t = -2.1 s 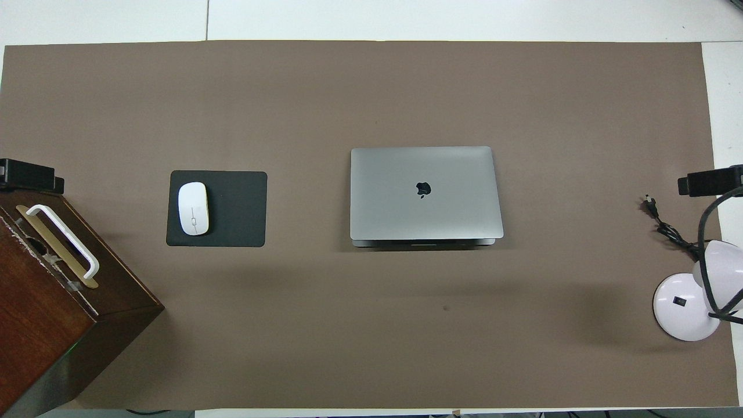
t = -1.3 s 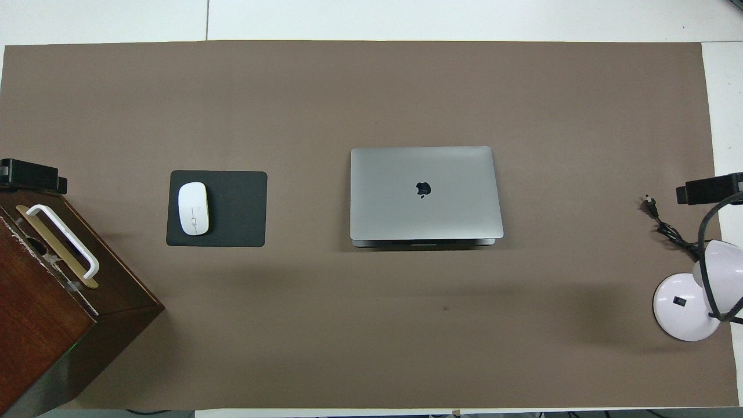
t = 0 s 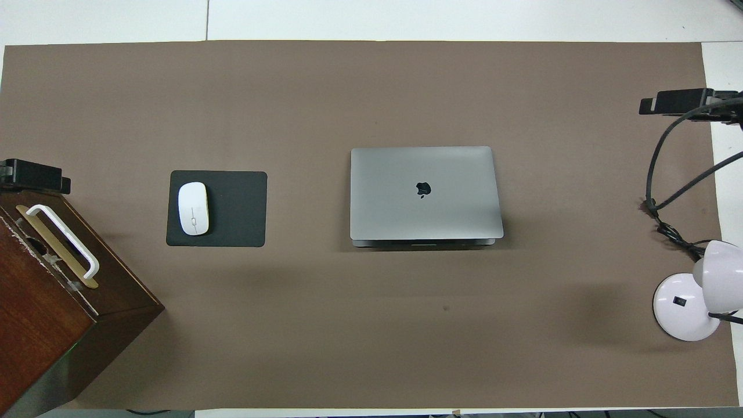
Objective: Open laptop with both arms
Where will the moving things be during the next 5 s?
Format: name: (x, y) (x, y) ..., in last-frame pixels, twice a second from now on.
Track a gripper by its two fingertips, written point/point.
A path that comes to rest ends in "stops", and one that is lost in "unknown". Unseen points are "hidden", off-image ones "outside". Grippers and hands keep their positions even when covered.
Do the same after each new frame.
robot's left gripper: (62, 184)/outside (62, 185)/outside (62, 185)/outside (56, 189)/(18, 190) (51, 193)/(50, 193) (59, 198)/(59, 198) (124, 204)/(124, 204) (200, 221)/(199, 221) (255, 237)/(255, 237) (308, 245)/(307, 244) (332, 252)/(331, 252)
robot's right gripper: (697, 113)/(647, 107) (617, 136)/(585, 113) (560, 186)/(533, 161) (544, 205)/(525, 175) (515, 219)/(500, 187) (507, 225)/(490, 194) (510, 228)/(492, 198) (505, 227)/(488, 198) (484, 219)/(468, 189) stops

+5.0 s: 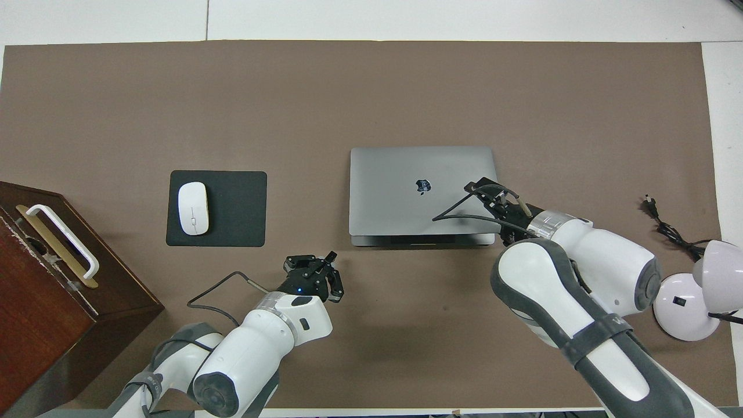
silver laptop: (425, 196) (425, 196) (425, 195) (425, 195) (425, 194) (426, 194) (425, 193) (424, 184) (425, 177) stops
robot's left gripper: (333, 253)/(333, 253) (353, 248)/(352, 247) (360, 245)/(359, 245) (365, 246)/(365, 246) stops
robot's right gripper: (484, 217)/(468, 187) (486, 211)/(471, 181) (488, 206)/(473, 175) (489, 198)/(475, 166) (493, 180)/(480, 147) (484, 158)/(471, 124) (478, 146)/(466, 110) (473, 124)/(461, 87) (476, 110)/(465, 71) (463, 105)/(451, 66) (422, 106)/(412, 61)

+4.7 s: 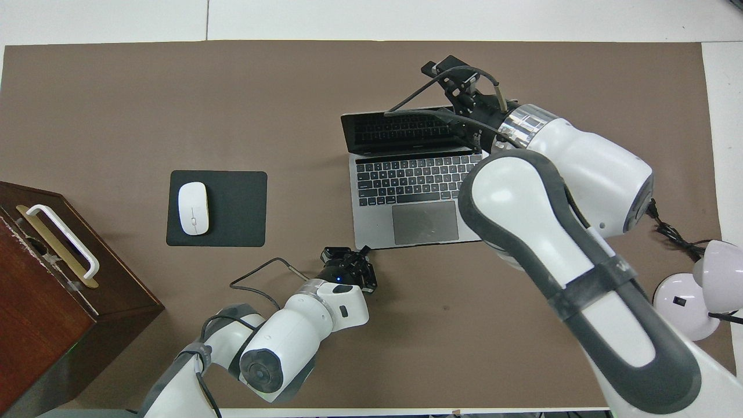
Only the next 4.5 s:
robot's left gripper: (366, 247)/(366, 247) (366, 247)/(366, 247) (364, 245)/(364, 245) (361, 242)/(361, 242) (359, 243)/(359, 243) (335, 250)/(335, 250) (313, 254)/(312, 254) (249, 253)/(248, 253) (171, 238)/(170, 238) (108, 226)/(82, 221)
robot's right gripper: (435, 110)/(424, 68) (436, 85)/(429, 34) outside (605, 14)/(561, 2) (675, 91)/(619, 93) (692, 164)/(632, 163) (727, 146)/(663, 150) (739, 157)/(673, 161) (742, 157)/(676, 161) (740, 167)/(674, 172)

